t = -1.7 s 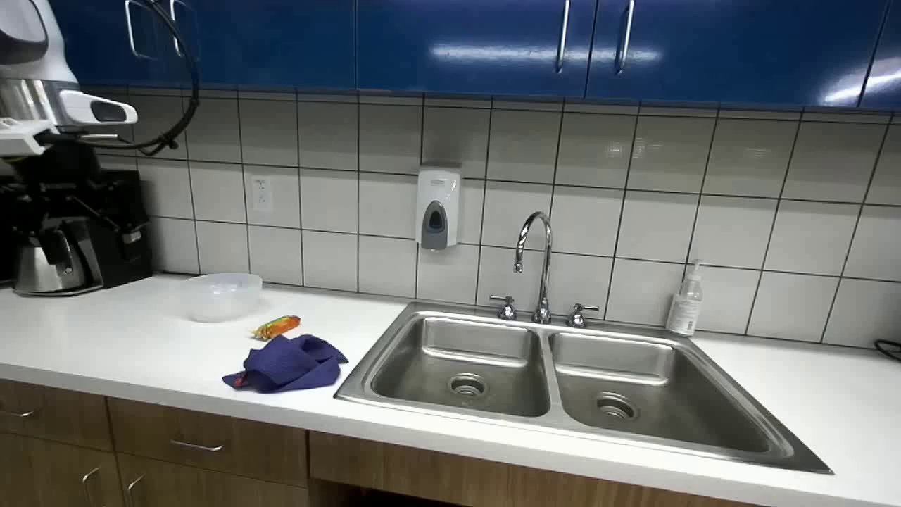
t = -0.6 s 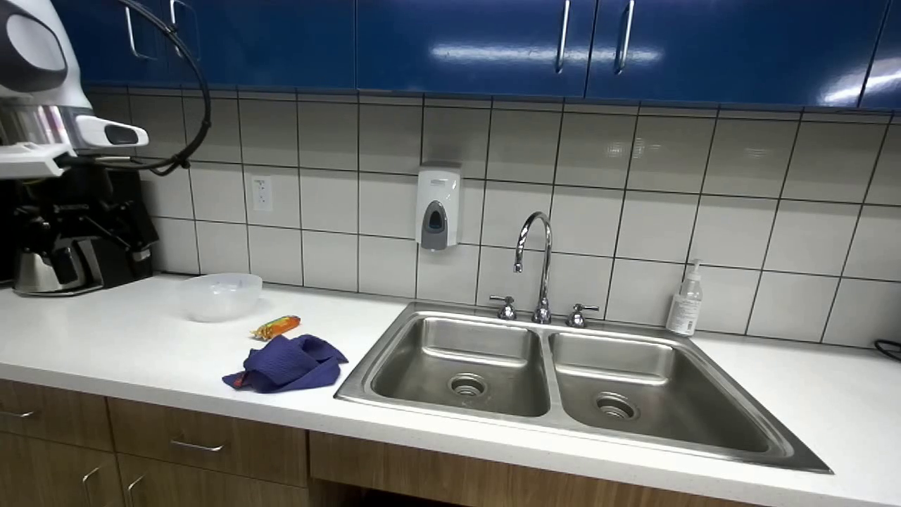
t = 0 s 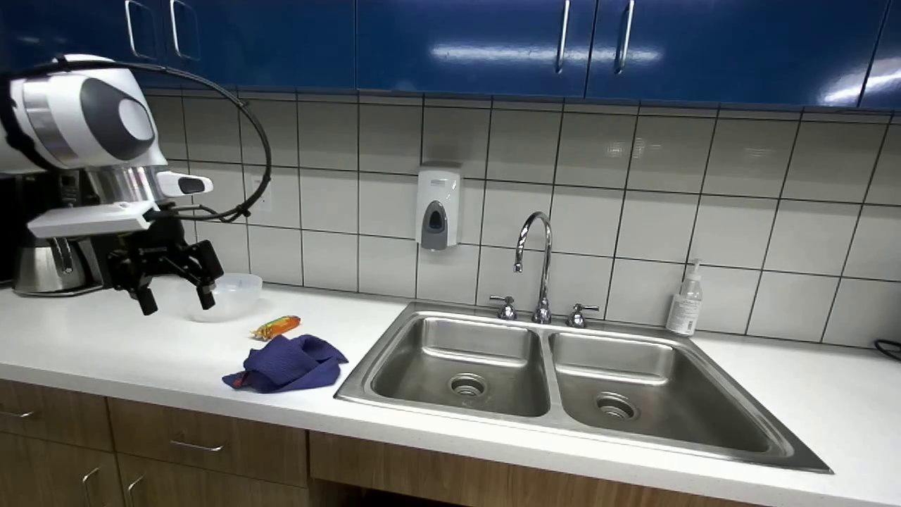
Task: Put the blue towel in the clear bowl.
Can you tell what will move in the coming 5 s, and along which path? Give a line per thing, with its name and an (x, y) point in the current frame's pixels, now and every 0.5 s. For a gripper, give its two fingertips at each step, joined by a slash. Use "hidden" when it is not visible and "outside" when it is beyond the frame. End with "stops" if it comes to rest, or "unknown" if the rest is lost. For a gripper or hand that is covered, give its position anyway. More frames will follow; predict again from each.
blue towel: (289, 365) (289, 365) (289, 365) (289, 365) (289, 365) (289, 365) (289, 365) (289, 365) (290, 366) (289, 362) (282, 348)
gripper: (206, 306)/(150, 312) (256, 318)/(212, 319) (277, 330)/(241, 328) (289, 346)/(258, 343) (298, 353)/(268, 350) (290, 358)/(259, 355) (294, 358)/(262, 357) (303, 355)/(272, 356) (296, 360)/(283, 361) (292, 357)/(289, 357) (288, 335)/(285, 335)

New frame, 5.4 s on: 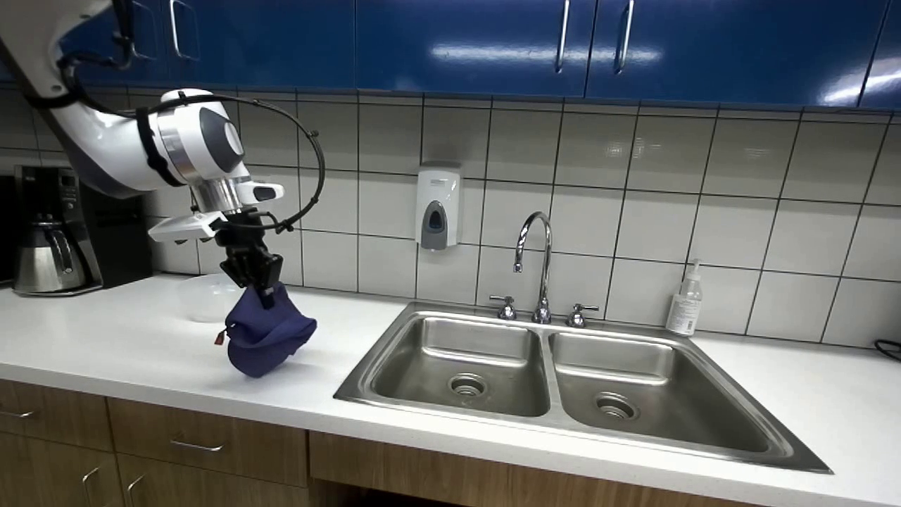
blue towel: (266, 331) (235, 313) (206, 295) (195, 290) (190, 288) (193, 277) (200, 264) (205, 255) (209, 255) (215, 261) (218, 276)
gripper: (268, 307)/(265, 307) (231, 284)/(228, 285) (203, 267)/(199, 267) (195, 259)/(192, 260) (190, 265)/(187, 265) (191, 253)/(188, 252) (200, 242)/(197, 242) (204, 230)/(202, 230) (205, 228)/(203, 228) (212, 240)/(209, 240) (214, 251)/(212, 251)

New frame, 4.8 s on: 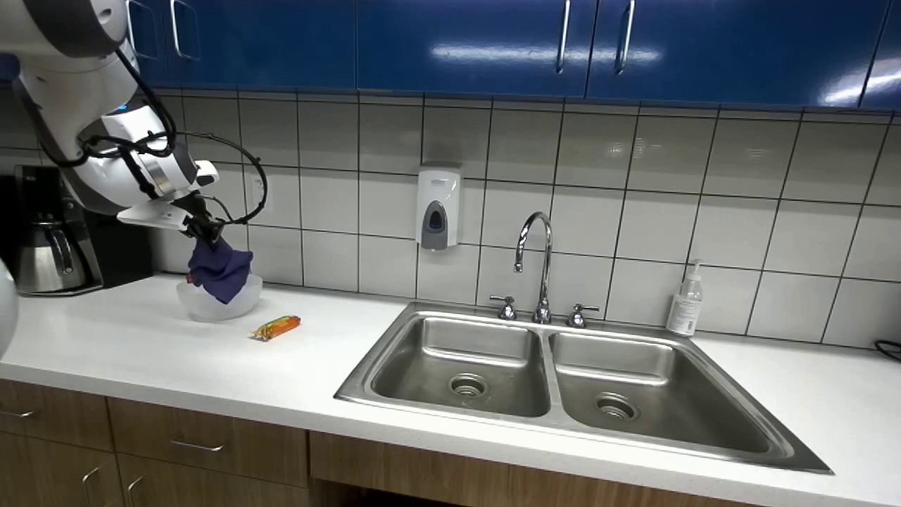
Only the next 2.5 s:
blue towel: (220, 269) (216, 285) (213, 294) stops
gripper: (214, 248)/(212, 248) (214, 252)/(210, 251) (223, 248)/(200, 246) (230, 250)/(197, 247) (233, 254)/(200, 252) (242, 255)/(206, 254)

